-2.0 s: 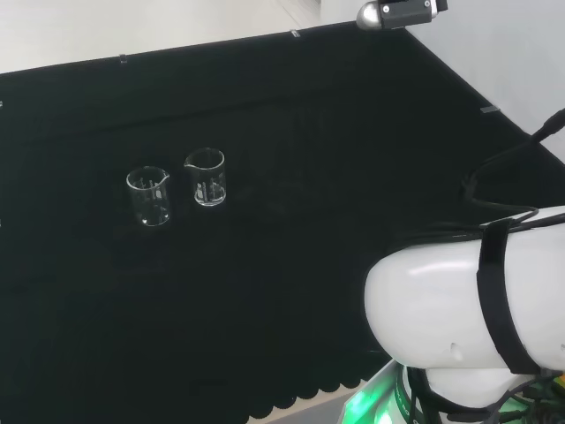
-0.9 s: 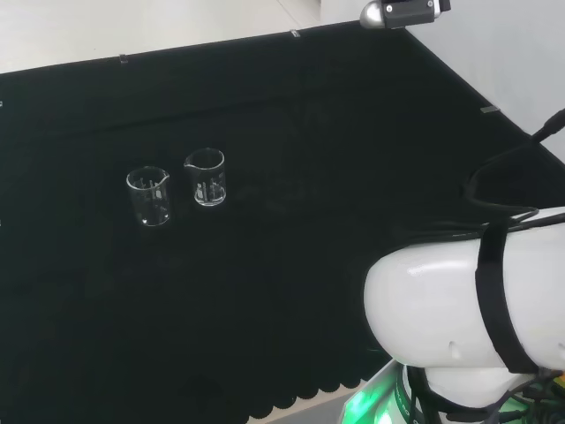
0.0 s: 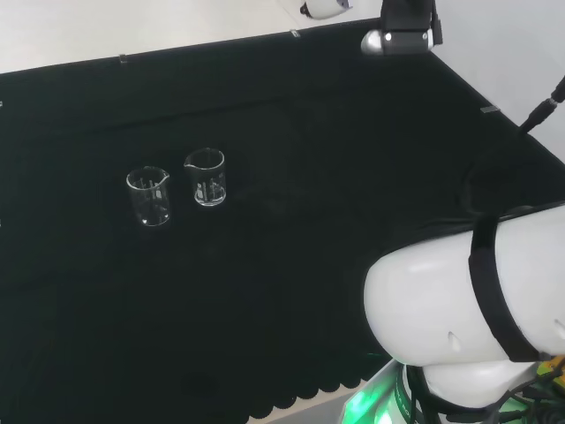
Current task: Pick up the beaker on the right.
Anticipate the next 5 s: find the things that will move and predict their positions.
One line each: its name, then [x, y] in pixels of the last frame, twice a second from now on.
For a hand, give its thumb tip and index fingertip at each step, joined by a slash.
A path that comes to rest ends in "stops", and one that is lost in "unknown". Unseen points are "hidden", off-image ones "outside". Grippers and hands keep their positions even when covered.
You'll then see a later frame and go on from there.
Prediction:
five-fingered robot hand: outside [299, 28]/[312, 0] [290, 51]/[296, 22] [279, 76]/[282, 41] [268, 100]/[268, 60] [270, 87]/[271, 44] [259, 106]/[256, 65] [254, 116]/[251, 78] [251, 121]/[246, 86] [247, 132]/[239, 98] [246, 140]/[237, 108]

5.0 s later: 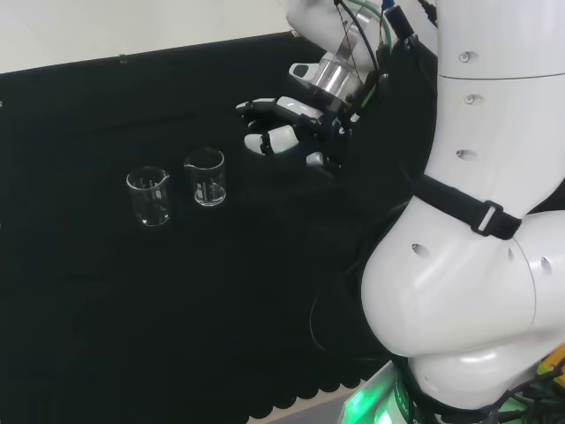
five-fingered robot hand: [246, 140]/[237, 108] [240, 145]/[229, 112] [235, 153]/[222, 120] [232, 156]/[221, 123] [230, 158]/[220, 125] [227, 163]/[217, 128] [224, 168]/[214, 130] [222, 172]/[212, 131] [221, 175]/[210, 132] [218, 177]/[207, 136] [215, 179]/[204, 139]

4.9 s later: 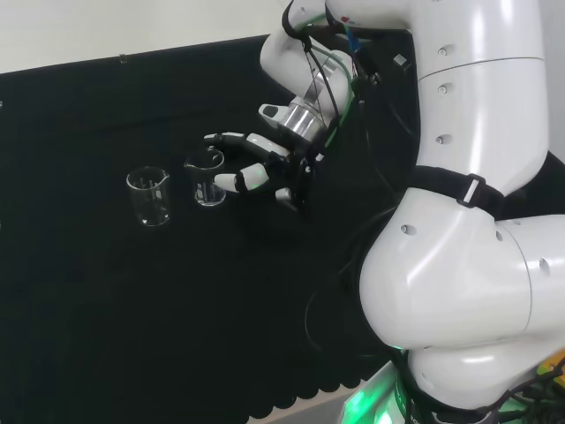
five-fingered robot hand: [215, 179]/[205, 139] [213, 180]/[200, 141] [210, 181]/[194, 143] [208, 183]/[193, 146] [206, 184]/[192, 148] [203, 184]/[190, 149] [201, 185]/[188, 152] [199, 186]/[186, 155] [197, 186]/[184, 157] stops

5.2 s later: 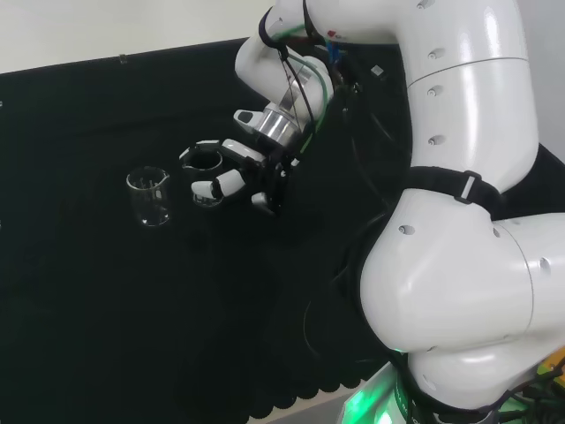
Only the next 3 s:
clear glass beaker: [205, 178] [203, 178] [203, 180] [205, 180] [212, 172] [216, 167] [217, 165]
five-fingered robot hand: [192, 186]/[180, 159] [191, 185]/[180, 162] [190, 189]/[184, 164] [189, 193]/[190, 163] [196, 188]/[197, 156] [202, 183]/[200, 152] [204, 181]/[200, 151]

